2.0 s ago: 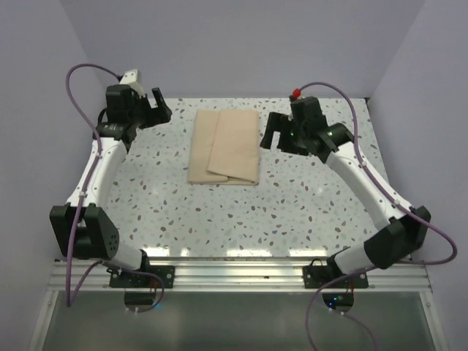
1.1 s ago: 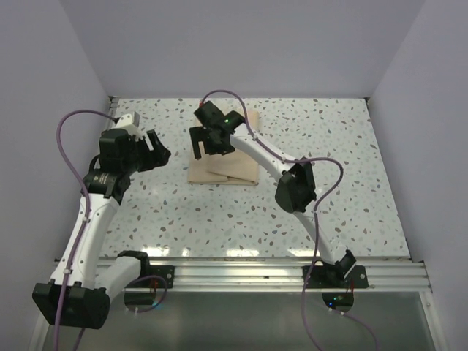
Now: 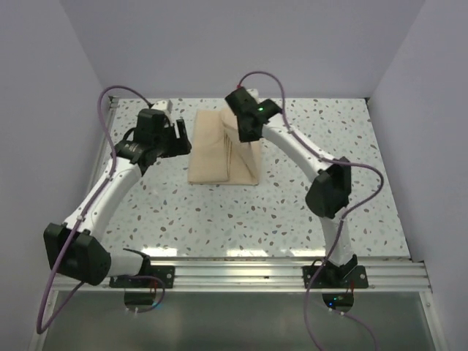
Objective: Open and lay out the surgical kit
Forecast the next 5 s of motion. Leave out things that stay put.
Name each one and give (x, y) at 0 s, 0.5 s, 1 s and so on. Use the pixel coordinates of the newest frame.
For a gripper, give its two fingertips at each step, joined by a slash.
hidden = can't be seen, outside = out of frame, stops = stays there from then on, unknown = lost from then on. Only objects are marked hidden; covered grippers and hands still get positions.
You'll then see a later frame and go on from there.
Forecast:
beige cloth wrap: (225, 147) (250, 149) (249, 149) (235, 148) (232, 150) stops
robot's left gripper: (171, 149)/(191, 146) (213, 169)/(230, 173) (222, 172)/(223, 172) (152, 145)/(164, 142) (137, 182)/(162, 174) (135, 191)/(160, 181) (131, 194)/(156, 185) (131, 196)/(156, 186) (130, 199)/(155, 190) (129, 199)/(155, 189) (131, 174)/(157, 164)
robot's right gripper: (250, 139)/(250, 139) (287, 160)/(312, 159) (293, 145)/(319, 146) (278, 132)/(303, 134) (291, 122)/(309, 128) (290, 118)/(303, 124) (292, 119)/(304, 126) (294, 119)/(304, 125) (291, 122)/(298, 125) (296, 127)/(296, 127) (272, 138)/(272, 138)

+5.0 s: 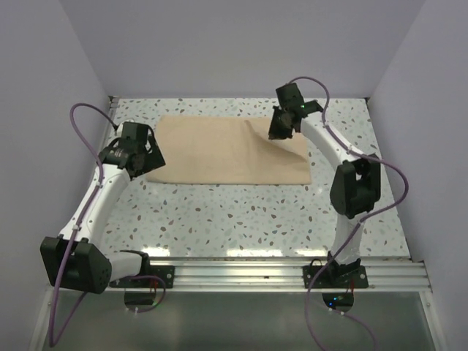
beige cloth wrap: (232, 150) (232, 151) (230, 182) (230, 191) stops
steel scissors: hidden hidden (242, 151) (242, 151) (242, 151) (242, 151) (242, 151) (248, 144) (269, 172) (281, 206) (284, 217)
slim steel scissors: hidden hidden (241, 152) (241, 152) (241, 152) (241, 152) (241, 152) (248, 146) (268, 174) (278, 206) (280, 217)
robot's left gripper: (131, 174)/(157, 164) (136, 170)/(161, 160) (127, 142)/(153, 131) (144, 145)/(169, 137) (156, 145)/(179, 139) (156, 155)/(179, 149) (157, 155)/(180, 149) (157, 156)/(180, 150) (162, 153)/(184, 148) (170, 151)/(193, 147) (172, 149)/(194, 145)
robot's right gripper: (272, 138)/(272, 138) (271, 155)/(271, 155) (305, 224)/(308, 224) (271, 195)/(299, 193) (240, 145)/(248, 145) (242, 148)/(251, 148) (245, 151)/(247, 150) (247, 143)/(248, 143) (267, 166)/(268, 166) (282, 205)/(289, 205) (280, 208)/(286, 208)

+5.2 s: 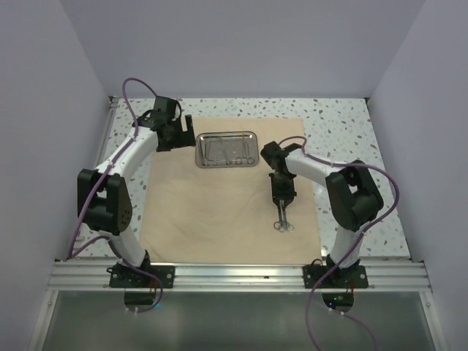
slim steel scissors: (280, 217) (280, 217) (265, 199) (238, 160) (237, 154) stops
robot's left gripper: (171, 149)/(194, 145) (171, 149)/(194, 145) (169, 149)/(192, 146) (168, 151)/(191, 147) (163, 155)/(187, 152) (163, 161)/(187, 158) (162, 165)/(186, 162) (162, 166)/(186, 163) (162, 166)/(186, 164) (163, 159)/(187, 156) (192, 143)/(216, 142)
robot's right gripper: (279, 207)/(284, 207) (275, 206)/(280, 206) (269, 196)/(271, 196) (238, 150)/(239, 150) (228, 143)/(244, 145) (229, 150)/(240, 150) (239, 154)/(247, 154) (236, 154)/(244, 154) (237, 153)/(238, 153) (246, 150)/(246, 150) (259, 162)/(266, 163)

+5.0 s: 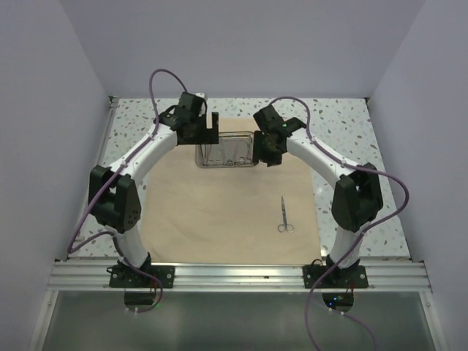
robot's left gripper: (193, 142)/(217, 141) (236, 134)/(257, 136) (242, 149)/(259, 151) (245, 151)/(257, 153) (240, 150)/(256, 151) (237, 149)/(251, 150) (246, 150)/(255, 152) (242, 150)/(244, 150) (244, 151)/(244, 151) (244, 148)/(244, 148) (242, 156)/(251, 156)
robot's right gripper: (256, 163)/(268, 165) (272, 171)/(292, 173) (300, 176)/(322, 180) (304, 176)/(327, 180) (304, 174)/(327, 177) (304, 173)/(327, 177) (304, 174)/(327, 177) (305, 174)/(328, 178) (303, 174)/(324, 178) stops

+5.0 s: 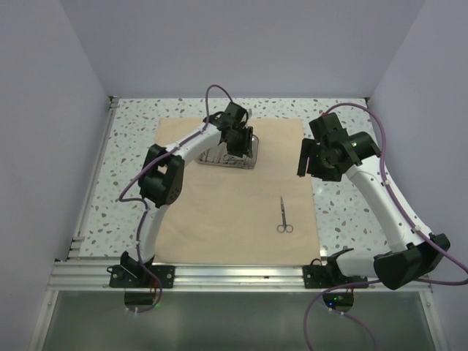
steel ring-handled forceps: (246, 154) (246, 154) (247, 154) (251, 156) (260, 164) (266, 169) (266, 169) (267, 169) (268, 169) (268, 163) (268, 189)
robot's left gripper: (243, 156)/(252, 156) (239, 153)/(248, 154) (243, 156)/(249, 157) (244, 157)/(252, 158) (257, 167)/(261, 167) (258, 168)/(269, 168) (249, 168)/(257, 167) (253, 170)/(260, 171) (258, 174)/(258, 174) (257, 171)/(257, 171) (251, 183)/(251, 183)

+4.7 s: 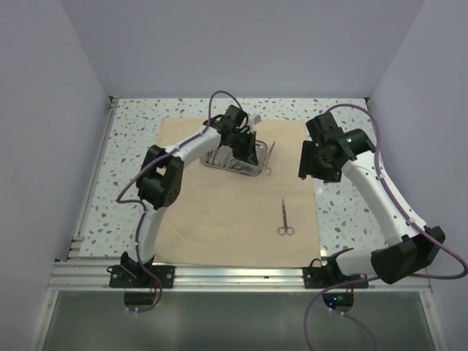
steel ring-handled forceps: (268, 160) (268, 204) (277, 214) (281, 219) stops
robot's left gripper: (257, 164)/(257, 164) (258, 209)/(258, 209) (274, 222)/(282, 221) (244, 161)/(266, 158) (227, 154)/(247, 158) (236, 146)/(254, 150) (244, 138)/(258, 141) (244, 142)/(251, 144) (248, 142)/(248, 142) (246, 142)/(246, 142) (244, 140)/(244, 140)
robot's right gripper: (304, 177)/(324, 180) (309, 176)/(333, 181) (313, 196)/(337, 201) (311, 196)/(335, 202) (303, 181)/(327, 187) (305, 182)/(329, 189) (308, 183)/(332, 190) (307, 184)/(331, 190) (307, 185)/(331, 191) (307, 184)/(331, 190) (303, 185)/(327, 192)

